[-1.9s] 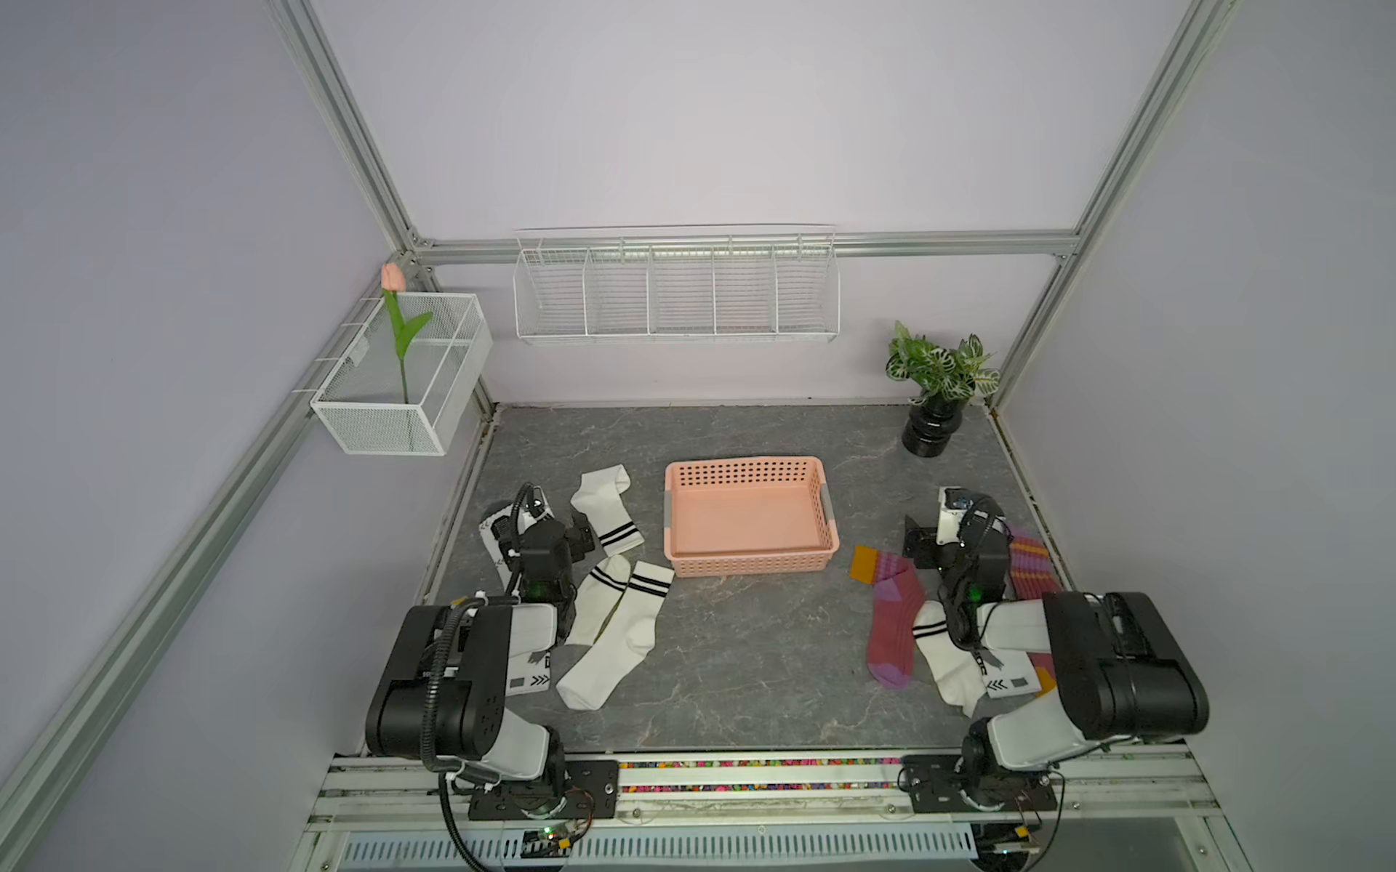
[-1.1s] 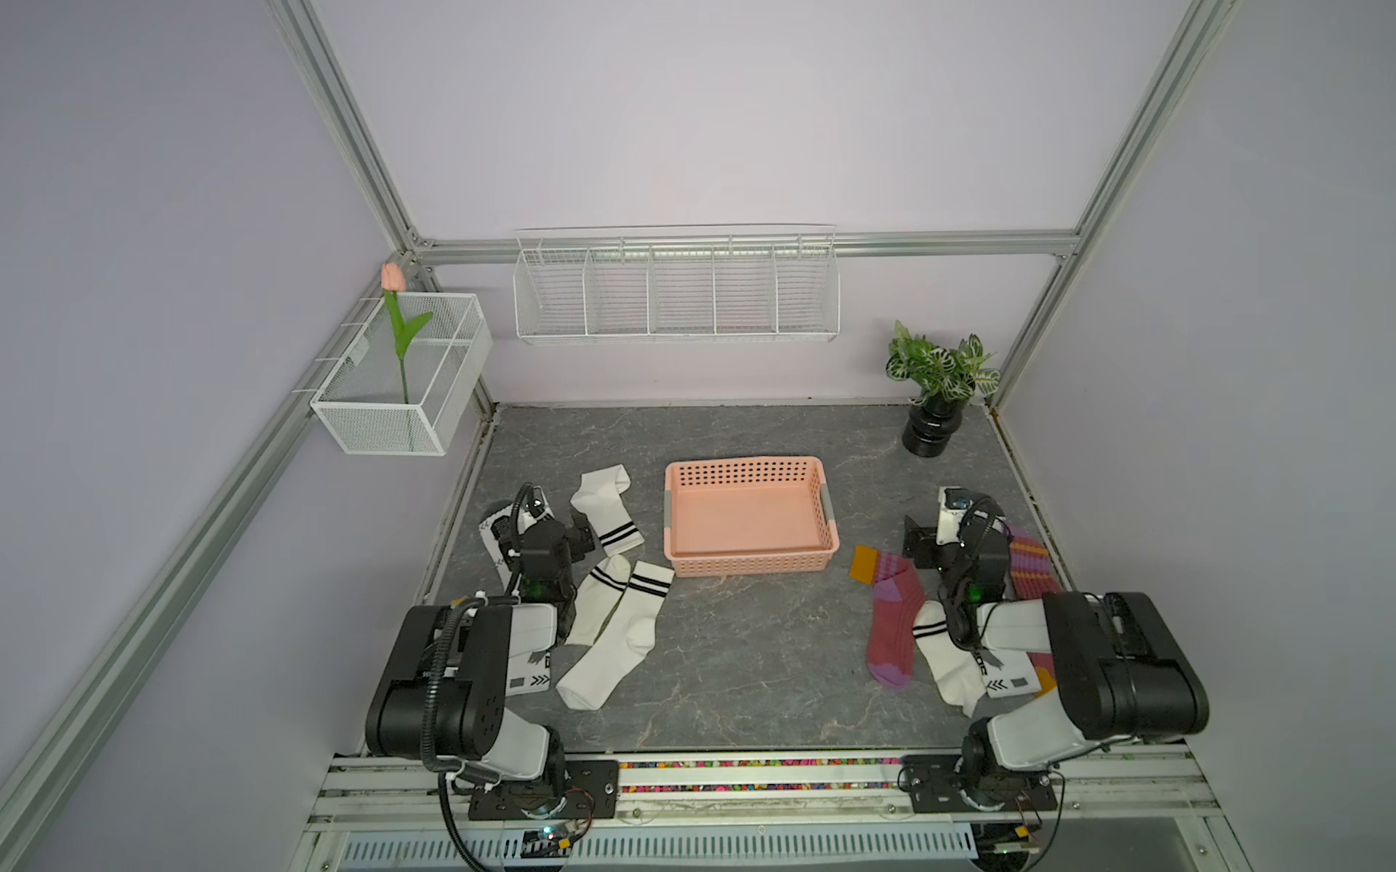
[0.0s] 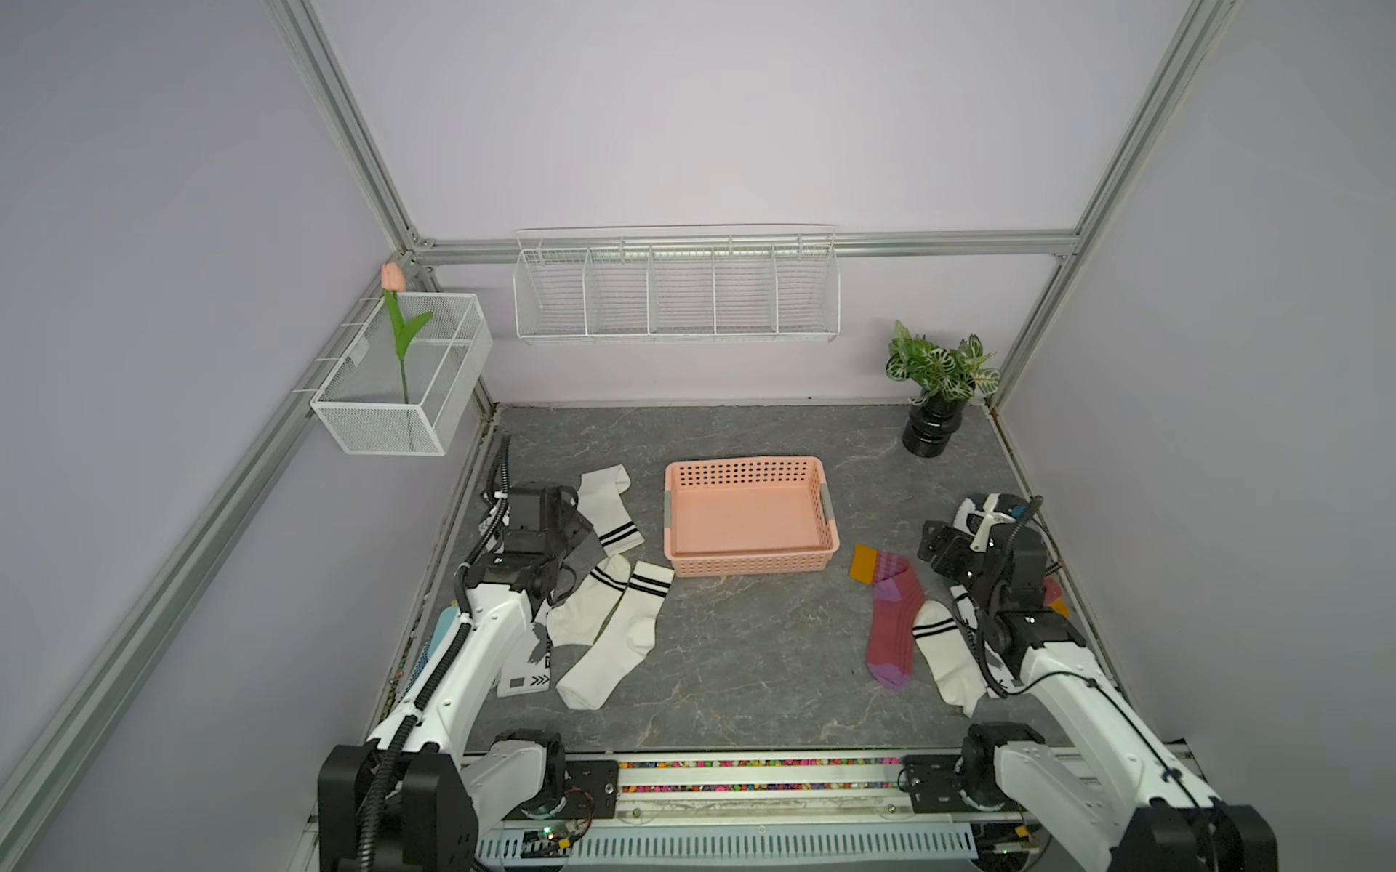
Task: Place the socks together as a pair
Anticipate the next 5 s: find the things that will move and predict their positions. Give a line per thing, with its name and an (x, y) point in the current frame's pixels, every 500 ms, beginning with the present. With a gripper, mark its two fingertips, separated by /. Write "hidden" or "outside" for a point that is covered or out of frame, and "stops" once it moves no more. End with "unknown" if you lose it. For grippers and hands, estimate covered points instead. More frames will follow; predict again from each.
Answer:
white sock with black stripes: (619, 637) (619, 637) (619, 637) (619, 637) (619, 637) (619, 637) (630, 628) (667, 619) (672, 623) (722, 628) (737, 626)
robot's left gripper: (545, 543)/(573, 514) (610, 585)/(632, 553) (638, 568)/(655, 542) (640, 576)/(654, 554) (641, 575)/(646, 567) (636, 572)/(637, 571) (646, 561)/(646, 560) (676, 560)/(677, 559) (688, 563)/(689, 563) (633, 596)/(671, 562) (659, 642)/(683, 625)
robot's right gripper: (925, 524)/(967, 543) (871, 543)/(920, 551) (865, 553)/(916, 554) (861, 555)/(913, 554) (856, 559)/(909, 556) (843, 564)/(894, 556) (764, 565)/(805, 535) (696, 589)/(729, 558) (695, 576)/(702, 570) (749, 583)/(750, 582) (767, 580)/(768, 580)

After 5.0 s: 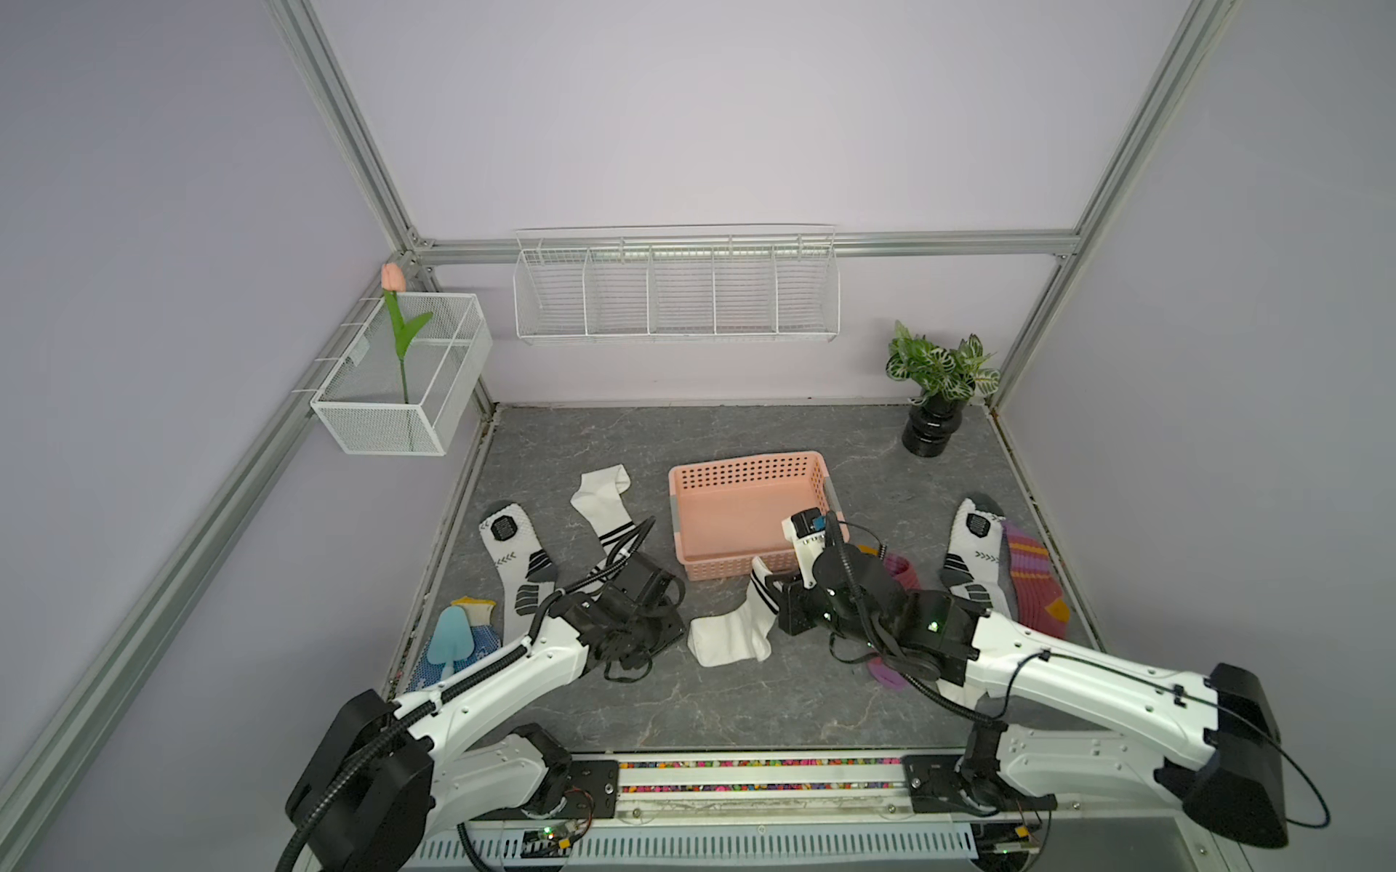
white sock with black stripes: (737, 626) (741, 626) (746, 626) (774, 615) (777, 606) (770, 619) (763, 633) (758, 641) stops
robot's left gripper: (659, 642)/(683, 625) (681, 648)/(701, 636) (696, 645)/(696, 645) (715, 611)/(715, 611) (704, 586)/(704, 585) (706, 598)/(707, 598) (688, 634)/(688, 634) (667, 645)/(681, 642) (677, 612)/(681, 611) (695, 645)/(695, 645) (674, 647)/(674, 647)
robot's right gripper: (767, 580)/(768, 580) (769, 580)/(771, 580) (775, 581)/(777, 580) (835, 577)/(837, 577) (854, 603)/(856, 603) (846, 601)/(848, 601) (843, 611)/(845, 611) (833, 619)/(849, 620) (828, 608)/(843, 607) (819, 618)/(828, 617) (825, 621)/(831, 621)

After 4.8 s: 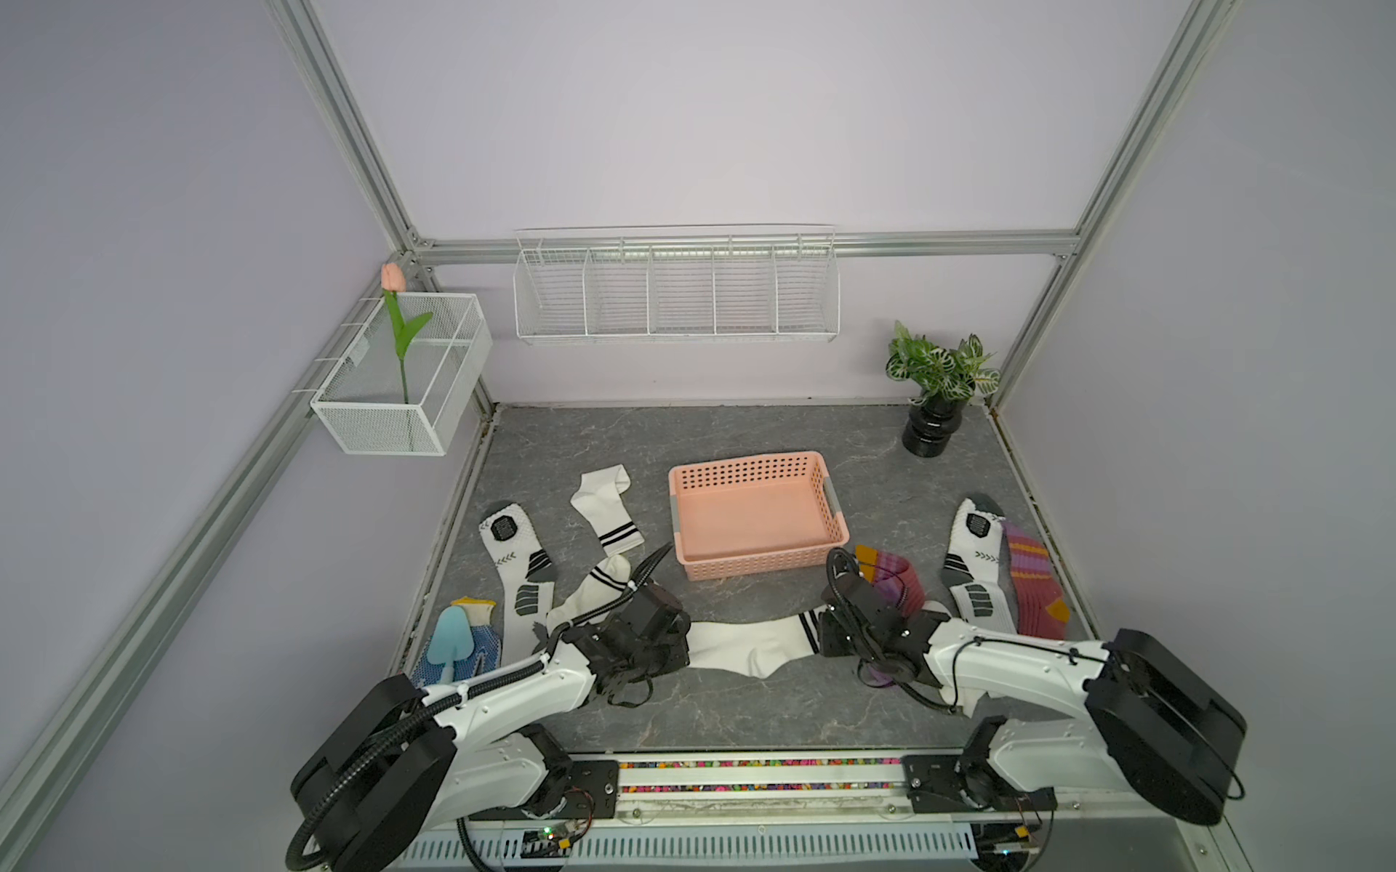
white sock with black stripes: (755, 643) (755, 643) (755, 643) (757, 642) (762, 639) (767, 629) (771, 616) (771, 623) (763, 636) stops
robot's left gripper: (679, 649)/(680, 649) (666, 640)/(667, 640) (662, 633)/(682, 625) (659, 649)/(685, 640) (690, 645)/(697, 643) (706, 616)/(707, 615) (723, 585)/(723, 584) (724, 589)/(724, 588) (682, 631)/(701, 620) (639, 622)/(672, 606) (601, 580)/(637, 557)
robot's right gripper: (822, 624)/(830, 623) (827, 621)/(832, 621) (831, 625)/(837, 625) (831, 626)/(837, 625) (830, 626)/(837, 626) (829, 622)/(836, 622) (821, 621)/(828, 621) (814, 622)/(820, 622) (825, 624)/(833, 624) (829, 617)/(838, 617) (854, 590)/(866, 589)

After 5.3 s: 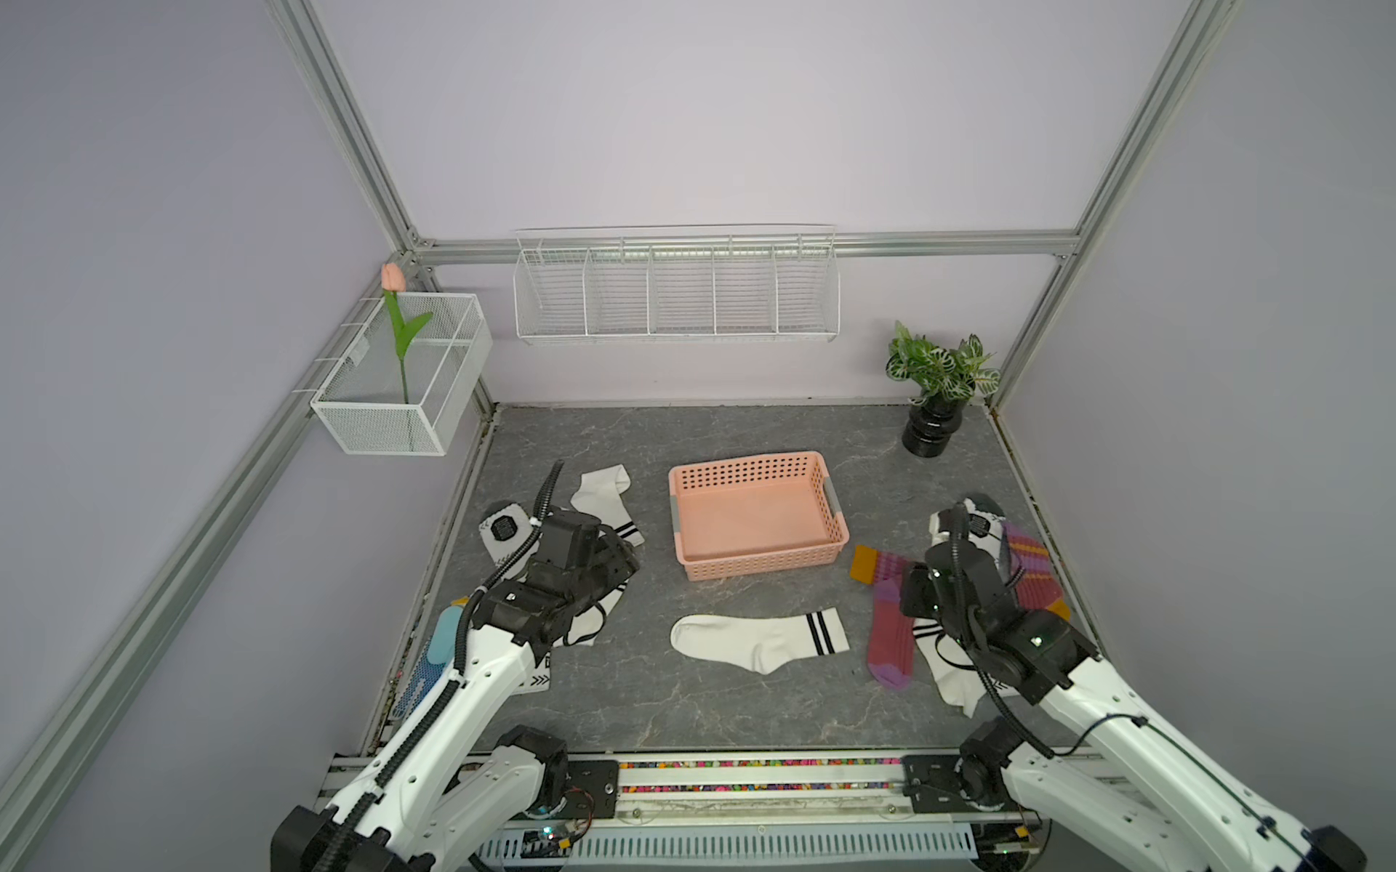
white sock with black stripes: (606, 508) (606, 508) (606, 508) (606, 508) (606, 508) (614, 512) (620, 512) (629, 502) (648, 496) stops
robot's left gripper: (601, 573)/(631, 548) (658, 563)/(687, 545) (652, 580)/(683, 566) (591, 572)/(618, 550) (594, 537)/(610, 523) (604, 535)/(619, 524) (619, 526)/(625, 523) (633, 509)/(634, 509) (639, 472)/(640, 472) (650, 473)/(650, 472) (652, 479)/(652, 478)
robot's right gripper: (905, 568)/(925, 570) (958, 581)/(978, 594) (928, 618)/(950, 632) (927, 601)/(946, 614) (927, 569)/(947, 580) (923, 565)/(943, 575) (923, 564)/(943, 574) (894, 556)/(915, 563) (796, 522)/(831, 535) (714, 497)/(740, 519) (679, 480)/(700, 503)

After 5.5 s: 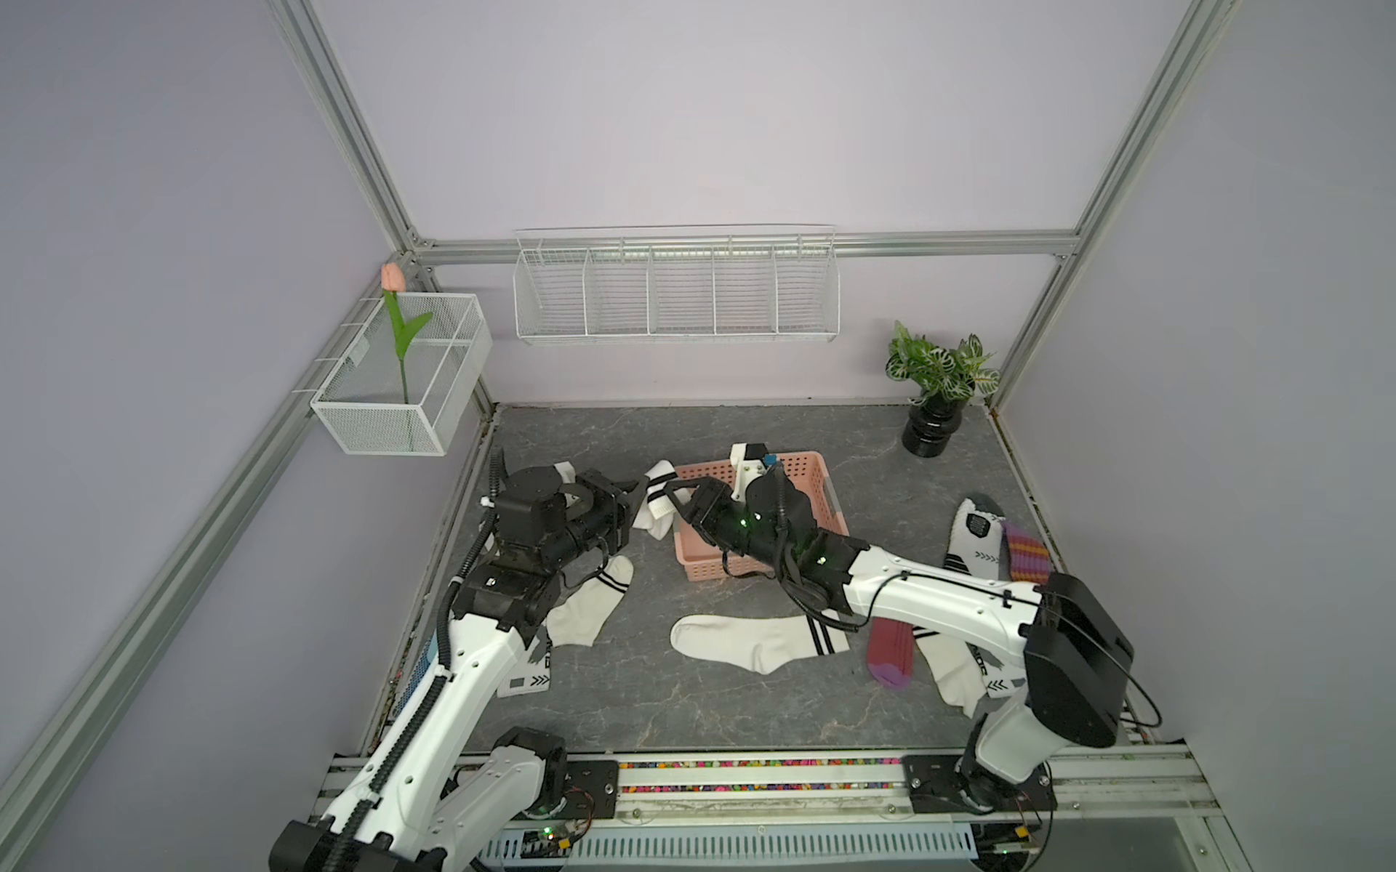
white sock with black stripes: (657, 499) (654, 536) (650, 576) (676, 619) (736, 628) (742, 630) (745, 632) (748, 630) (753, 632) (760, 635) (766, 637)
robot's left gripper: (647, 482)/(647, 481) (620, 541)/(628, 504) (546, 573)/(572, 533) (554, 597)/(582, 560) (608, 612)/(634, 590) (658, 621)/(679, 610) (673, 609)/(683, 603) (683, 603)/(684, 603) (682, 585)/(682, 585) (689, 607)/(690, 607) (685, 612)/(686, 612)
robot's right gripper: (665, 486)/(677, 499) (669, 506)/(670, 507) (644, 545)/(645, 545) (711, 601)/(712, 601) (782, 621)/(785, 621) (793, 626)/(796, 625) (796, 625)/(800, 624) (797, 624)/(801, 623) (818, 617)/(822, 617) (833, 626)/(836, 625) (836, 626)/(839, 626)

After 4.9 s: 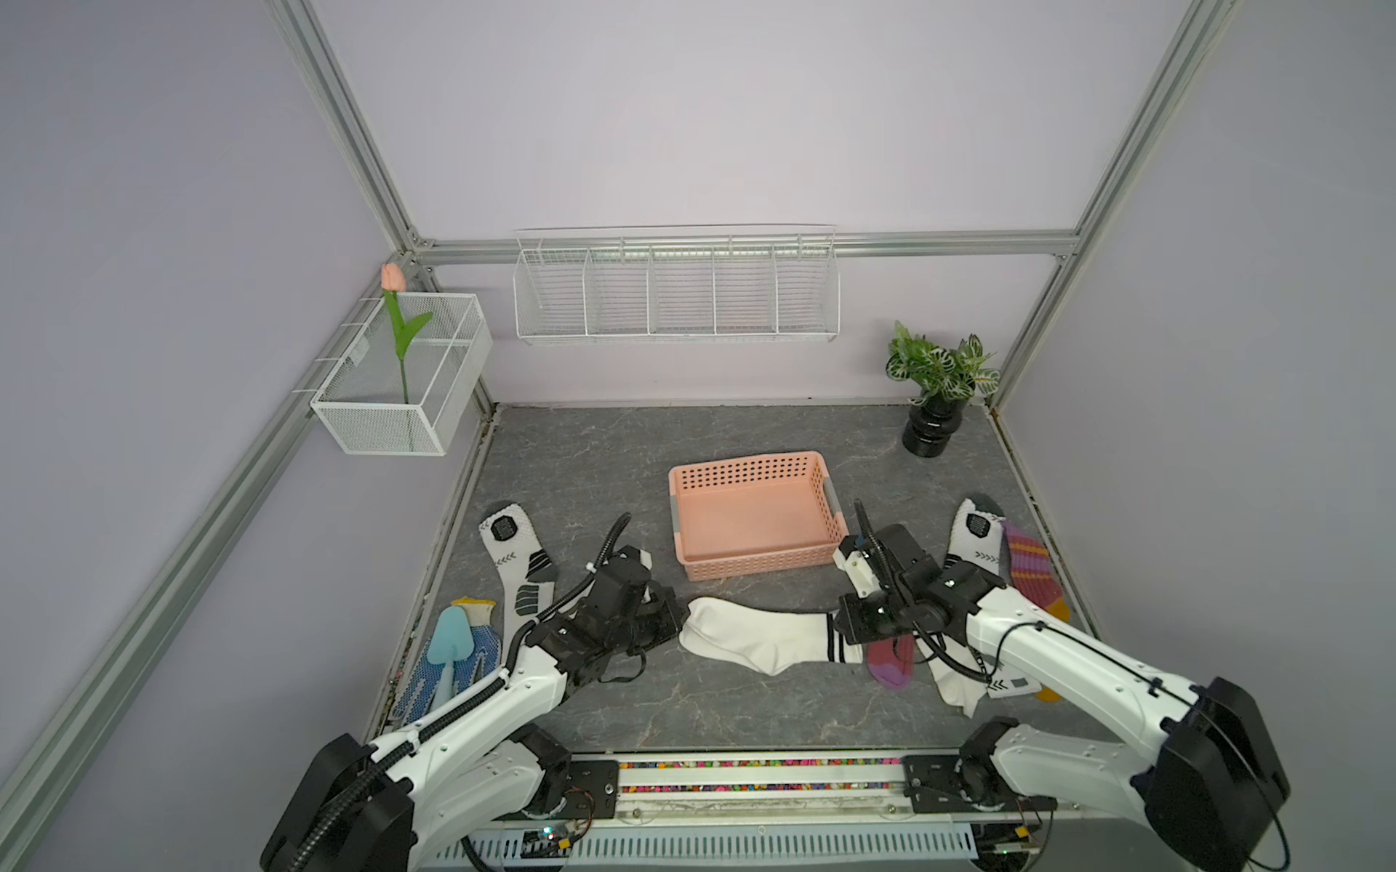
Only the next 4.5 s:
robot's left gripper: (686, 612)/(687, 612) (684, 618)/(684, 618) (684, 622)/(684, 621) (683, 617)/(684, 616) (682, 619)/(682, 619) (680, 609)/(681, 609) (682, 616)/(682, 616) (680, 626)/(681, 626) (669, 632)/(686, 625) (670, 637)/(689, 629)

